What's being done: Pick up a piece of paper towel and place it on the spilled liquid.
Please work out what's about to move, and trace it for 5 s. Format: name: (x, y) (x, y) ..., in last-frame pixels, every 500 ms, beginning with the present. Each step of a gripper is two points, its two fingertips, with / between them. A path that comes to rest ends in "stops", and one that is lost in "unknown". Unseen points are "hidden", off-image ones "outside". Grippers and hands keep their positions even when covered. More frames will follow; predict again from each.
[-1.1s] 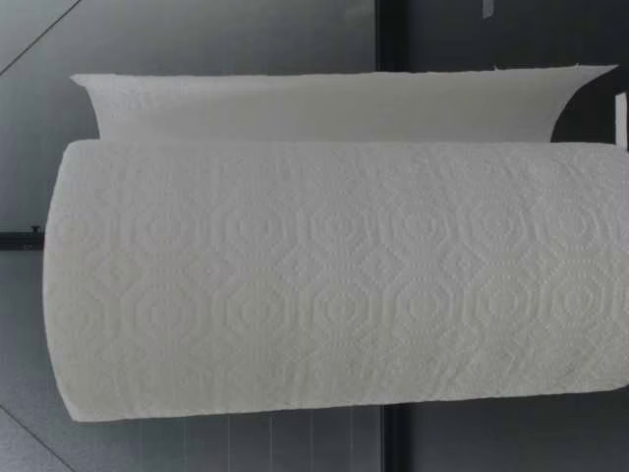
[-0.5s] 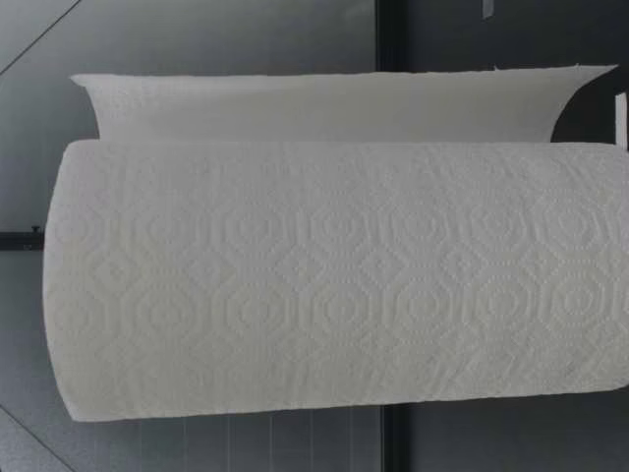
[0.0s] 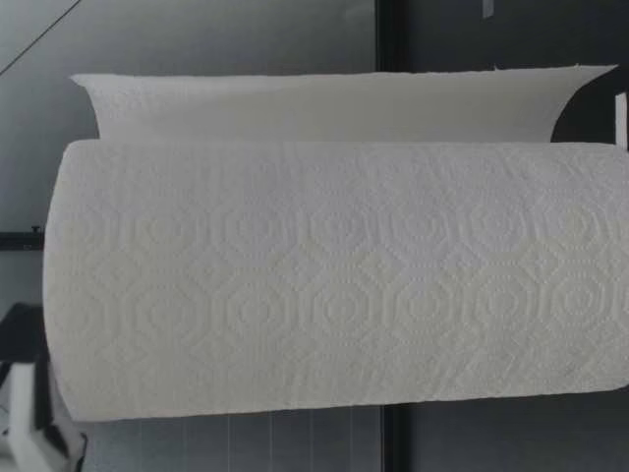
white paper towel sheet: (332, 123) (332, 123) (332, 123) (332, 123) (332, 115) (365, 89) (420, 53) (454, 19) (435, 14) (412, 18) (403, 21)
left gripper: (20, 305)/(41, 309) (58, 303)/(74, 311) (63, 299)/(79, 307) (63, 299)/(79, 307) (63, 300)/(79, 307) (63, 301)/(79, 309) (64, 304)/(80, 312) (66, 304)/(81, 312) (50, 304)/(68, 310) (26, 306)/(45, 309) outside
right gripper: outside outside (269, 47)/(281, 39) (289, 104)/(298, 90) (273, 128)/(281, 118) outside outside outside outside outside outside

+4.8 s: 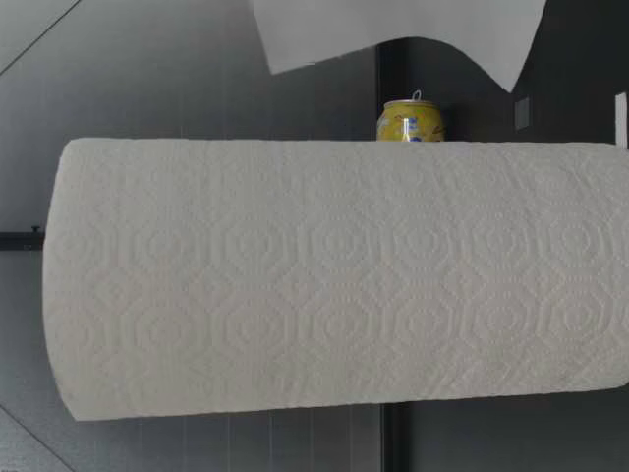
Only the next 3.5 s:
white paper towel sheet: (403, 16) (404, 30) (404, 44) (405, 57) (425, 48) (434, 44) stops
right gripper: outside outside outside (409, 51)/(413, 45) (396, 34)/(406, 43) (351, 13)/(368, 29) outside outside

